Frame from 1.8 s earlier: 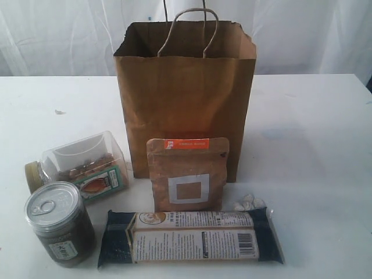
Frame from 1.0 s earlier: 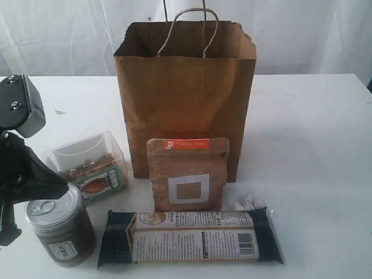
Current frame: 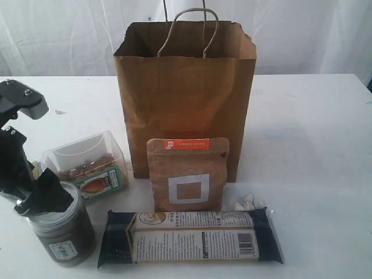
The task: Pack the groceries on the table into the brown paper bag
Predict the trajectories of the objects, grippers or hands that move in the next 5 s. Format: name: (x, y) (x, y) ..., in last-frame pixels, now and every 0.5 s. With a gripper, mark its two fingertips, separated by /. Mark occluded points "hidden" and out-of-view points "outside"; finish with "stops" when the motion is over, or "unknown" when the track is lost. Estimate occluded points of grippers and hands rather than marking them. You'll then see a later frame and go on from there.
dark can with silver pull-tab lid: (60, 224) (60, 224) (61, 223) (62, 221) (58, 221) (48, 222) (52, 162) (124, 4) (152, 7) (165, 20) (168, 28)
robot's left gripper: (27, 175)/(72, 201) (30, 187)/(76, 208) (36, 197)/(77, 224) (39, 190)/(80, 217) (40, 197)/(72, 220) (27, 211)/(59, 236) outside/(39, 166) outside outside outside outside

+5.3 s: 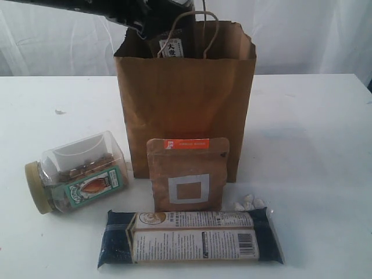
dark can with silver pull-tab lid: (170, 32) (171, 40) (171, 42) hidden hidden hidden hidden hidden hidden hidden hidden
robot's left gripper: outside/(192, 10) (160, 10)/(193, 27) (161, 12)/(193, 30) (161, 12)/(193, 30) (159, 10)/(193, 28) (156, 4)/(195, 22) outside outside outside/(11, 147) outside/(16, 177) (26, 146)/(44, 189)

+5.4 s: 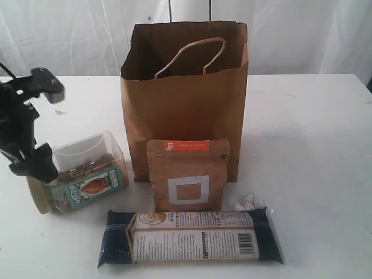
clear nut jar with gold lid: (78, 173) (78, 173) (78, 173) (78, 173) (78, 173) (64, 149) (81, 143) (81, 143) (81, 143) (81, 143) (65, 167)
robot's left gripper: (28, 148)/(56, 176) (38, 124)/(62, 135) (80, 114)/(96, 123) (83, 137)/(84, 138) (79, 168)/(80, 169) (72, 219)/(73, 220) (57, 113)/(58, 116) (30, 101)/(32, 102) (43, 78)/(45, 79) (90, 92)/(91, 93) (44, 138)/(45, 139)

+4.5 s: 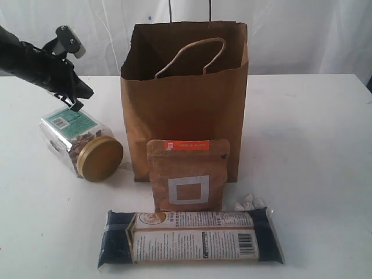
clear nut jar with gold lid: (81, 143) (65, 167) (58, 177) (58, 177) (58, 177) (58, 177) (58, 177) (58, 177) (51, 171) (49, 170) (40, 167)
robot's left gripper: (90, 92)/(91, 93) (44, 138)/(45, 139) (14, 124)/(15, 125) (36, 90)/(38, 90) (26, 145)/(63, 154) (25, 131)/(63, 143) (29, 133)/(64, 149) (37, 155)/(70, 168) (26, 153)/(56, 174) (30, 158)/(55, 177) (18, 174)/(56, 179)

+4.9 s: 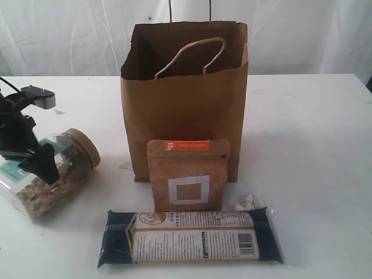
clear nut jar with gold lid: (46, 173) (12, 143) (46, 88) (117, 17) (170, 8) (193, 32) (180, 38) (179, 42) (177, 53) (175, 64) (173, 76)
robot's left gripper: (24, 169)/(56, 180) outside/(11, 147) (12, 88)/(52, 85) outside outside (171, 2)/(182, 54) (159, 14)/(167, 67) (158, 21)/(169, 69) (158, 20)/(169, 69) (157, 21)/(170, 69) (160, 33)/(166, 88)

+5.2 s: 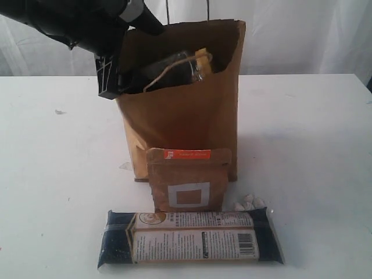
clear nut jar with gold lid: (173, 84) (178, 87) (181, 88) stops
robot's left gripper: (158, 33)/(164, 88) (157, 31)/(164, 87) outside/(148, 17) outside (63, 38)/(64, 40) (95, 79)/(96, 81) (143, 154)/(144, 156) (201, 196)/(203, 198) (202, 115)/(204, 113) (189, 128)/(192, 130) (219, 119)/(229, 132)

